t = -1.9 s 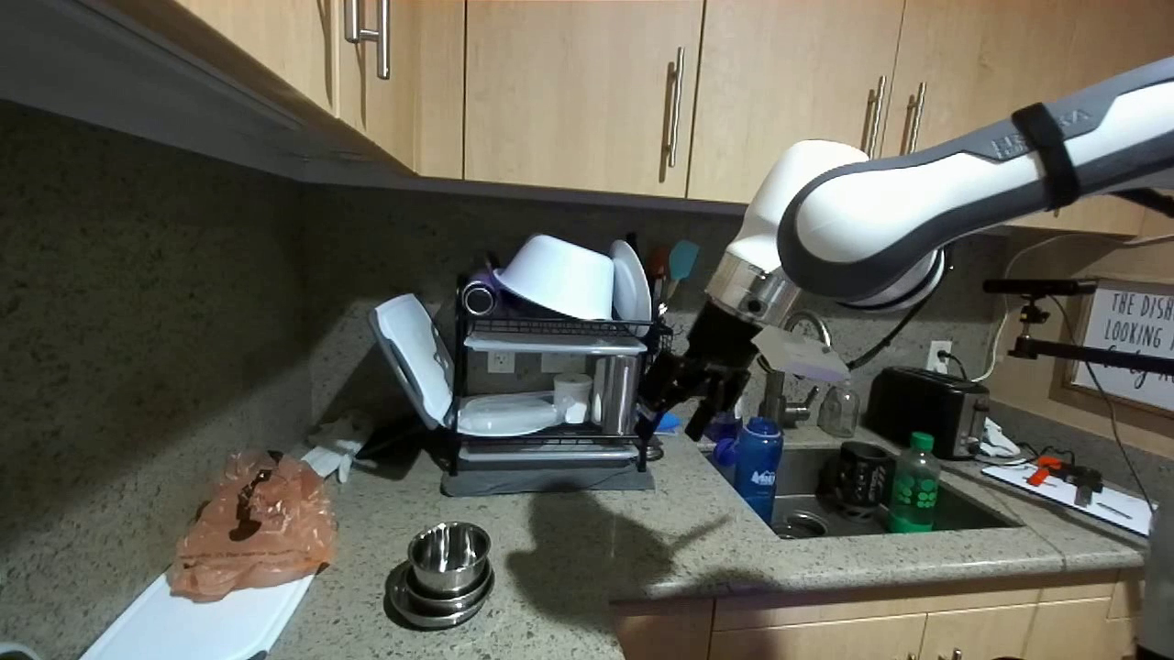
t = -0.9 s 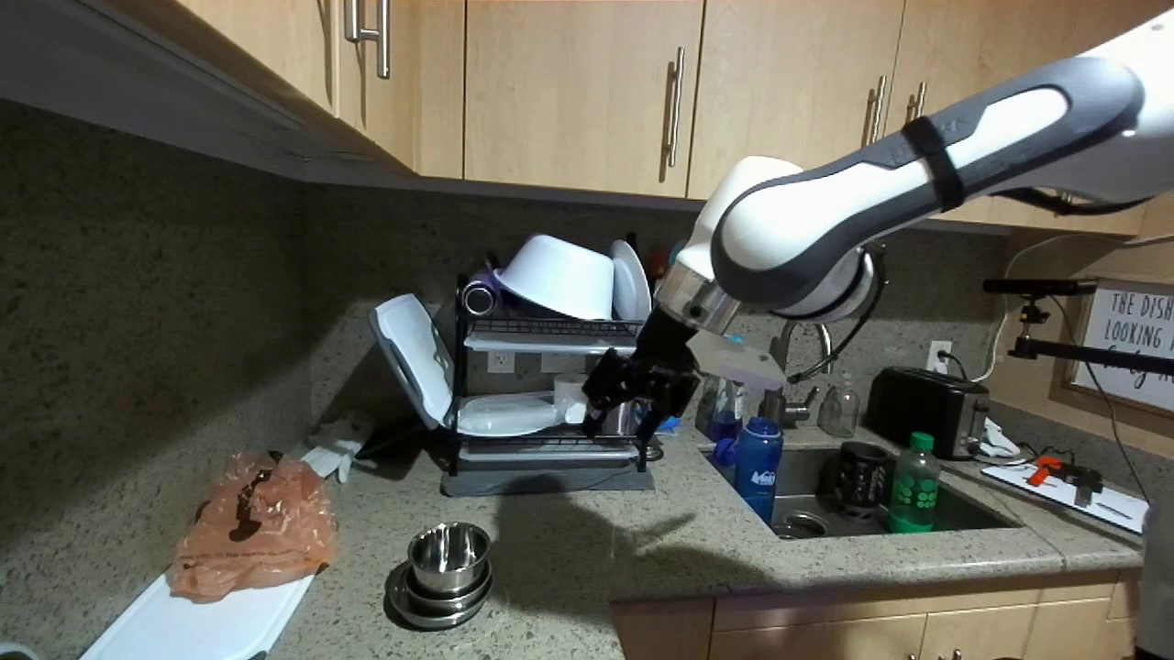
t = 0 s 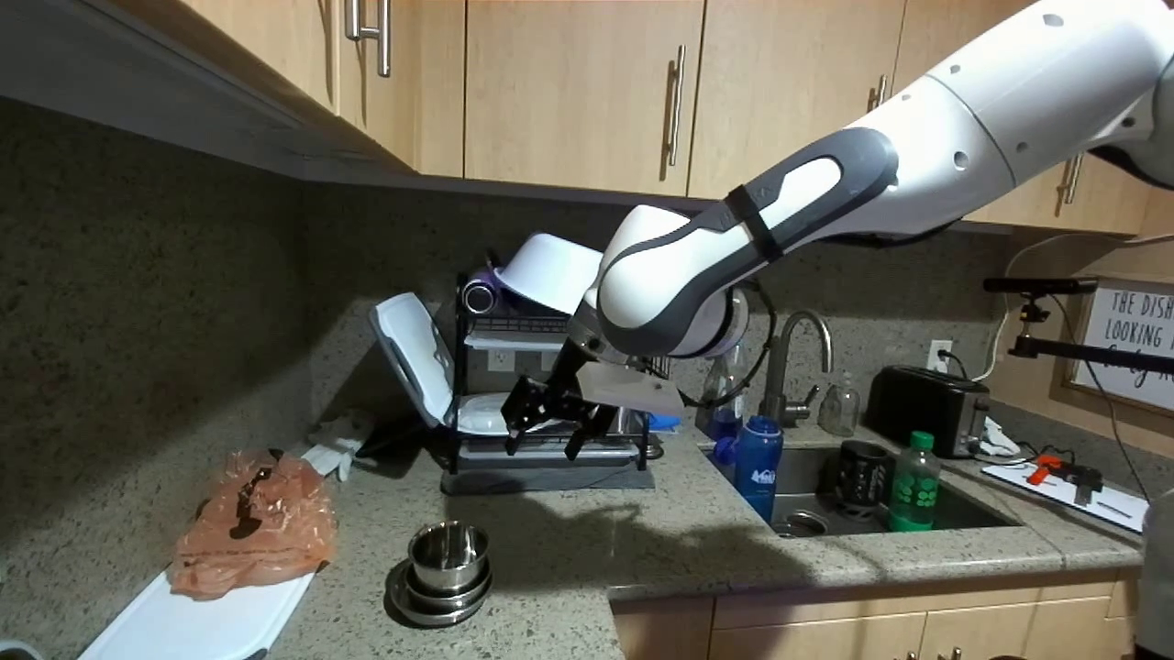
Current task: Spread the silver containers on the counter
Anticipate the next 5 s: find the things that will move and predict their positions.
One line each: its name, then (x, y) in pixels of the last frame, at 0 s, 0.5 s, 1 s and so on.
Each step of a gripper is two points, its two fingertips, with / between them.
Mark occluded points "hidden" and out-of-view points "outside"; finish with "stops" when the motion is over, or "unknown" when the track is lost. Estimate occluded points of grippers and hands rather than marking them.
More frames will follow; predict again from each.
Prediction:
tall silver cup: (449, 561) (449, 561) (449, 561) (449, 561) (449, 561) (449, 561) (449, 561) (449, 561) (447, 560) (431, 557) (424, 553)
gripper: (567, 454)/(512, 450) (530, 475)/(472, 464) (510, 506)/(449, 501) (500, 506)/(437, 508) (508, 520)/(444, 526) (507, 527)/(443, 529) (497, 533)/(434, 532) (498, 537)/(436, 537) (498, 551)/(445, 550) (475, 553)/(457, 553) (464, 548)/(460, 548)

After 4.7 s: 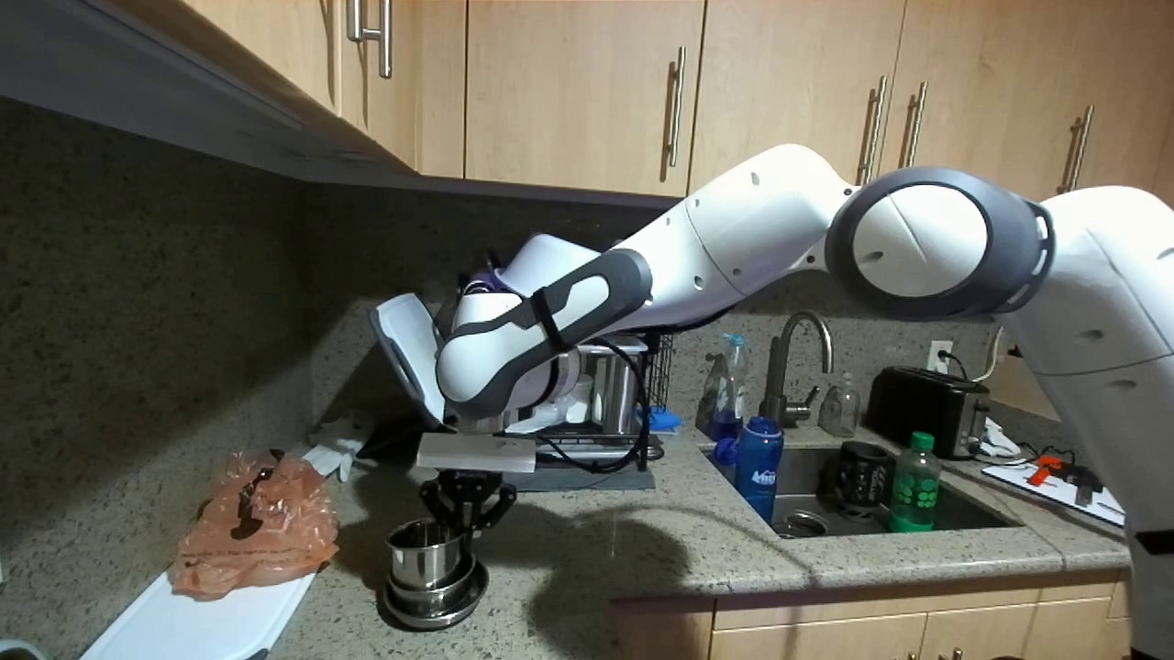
tall silver cup: (426, 556) (424, 550) (429, 519) (457, 500) (491, 504) (520, 509) stops
gripper: (467, 550)/(461, 550) (464, 546)/(460, 545) (468, 511)/(464, 510) (492, 493)/(488, 492) (528, 500)/(524, 499) (551, 512)/(548, 511) (555, 517)/(539, 510) (556, 503)/(514, 483) (519, 494)/(467, 471) (497, 519)/(438, 502) (498, 552)/(439, 545)

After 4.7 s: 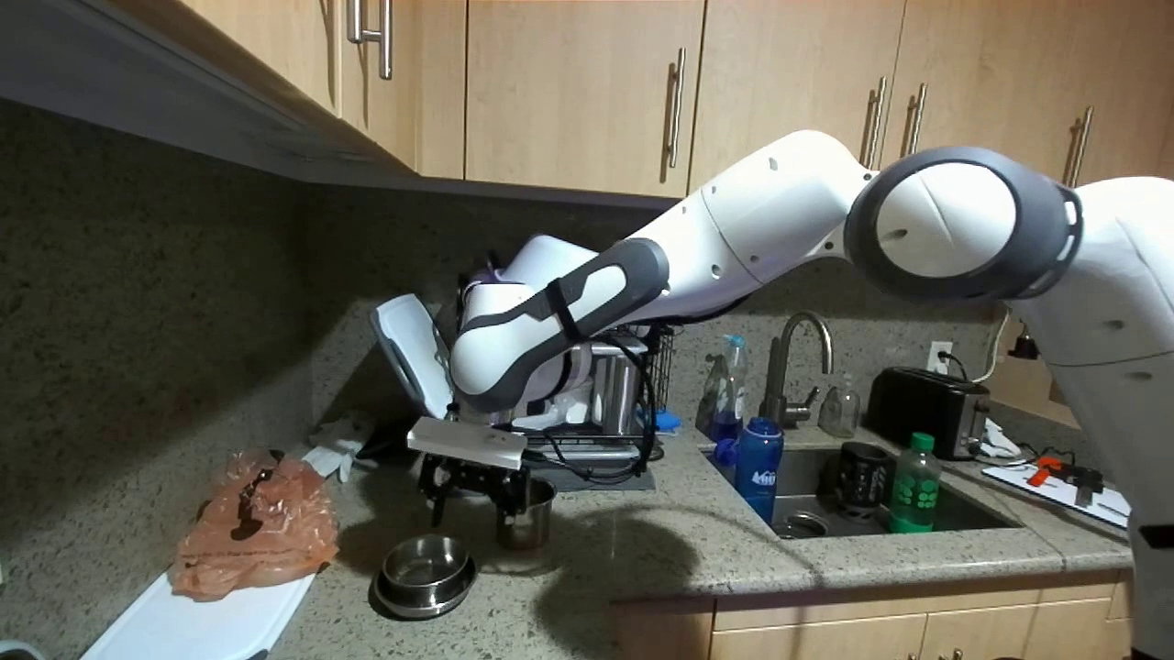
small silver bowl: (426, 570) (423, 569) (417, 568) (403, 566) (400, 559) (400, 558) (398, 556) (400, 558) (410, 566) (429, 573) (447, 579)
shallow silver dish: (424, 583) (421, 583) (415, 583) (397, 579) (394, 574) (392, 574) (391, 574) (393, 575) (403, 580) (422, 588) (439, 596)
gripper: (499, 534)/(440, 521) (494, 564)/(435, 560) (472, 571)/(438, 569) (449, 566)/(444, 566) (447, 564)/(441, 563) (445, 563)/(440, 562) (444, 560)/(439, 560) (446, 563)/(440, 563) (454, 571)/(448, 570) (476, 579)/(471, 579) (503, 588)/(484, 588)

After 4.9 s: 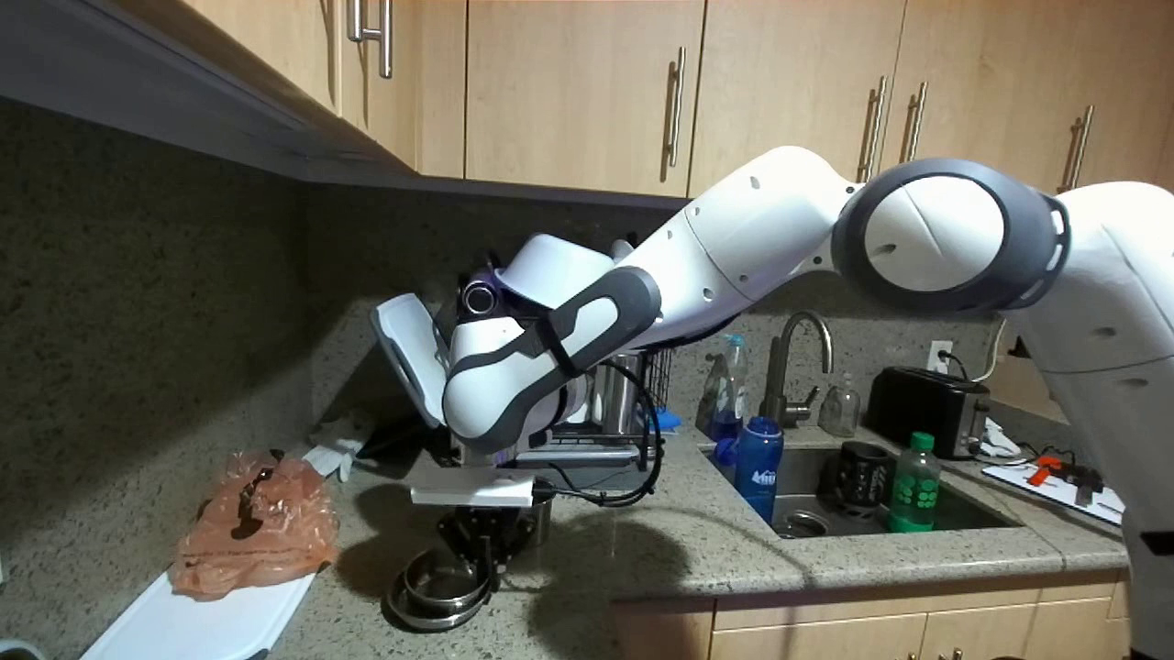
small silver bowl: (446, 579) (450, 579) (454, 579) (458, 580) (463, 582) (467, 578) (472, 564) (489, 546) (462, 578) (442, 617) (437, 655)
shallow silver dish: (438, 596) (442, 597) (445, 599) (449, 600) (454, 602) (458, 602) (460, 599) (460, 598) stops
gripper: (494, 585)/(484, 585) (500, 588)/(494, 588) (502, 585)/(497, 585) (512, 586)/(495, 585) (508, 584)/(504, 584) (510, 578)/(505, 578) (513, 549)/(509, 549) (531, 534)/(528, 533) (507, 560)/(504, 559) (489, 591)/(486, 592) (482, 625)/(479, 627)

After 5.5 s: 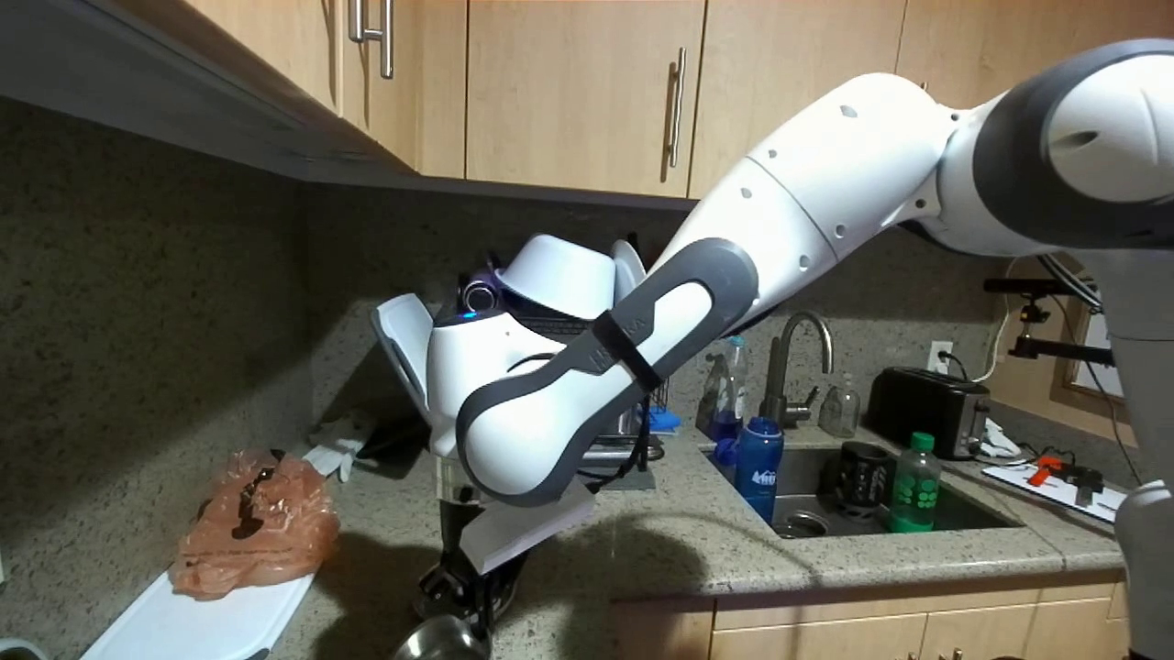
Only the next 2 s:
small silver bowl: (442, 658) (459, 655) (470, 653) stops
gripper: (483, 629)/(480, 631) (506, 621)/(498, 627) (538, 607)/(497, 637) (534, 580)/(472, 616) (543, 551)/(479, 580)

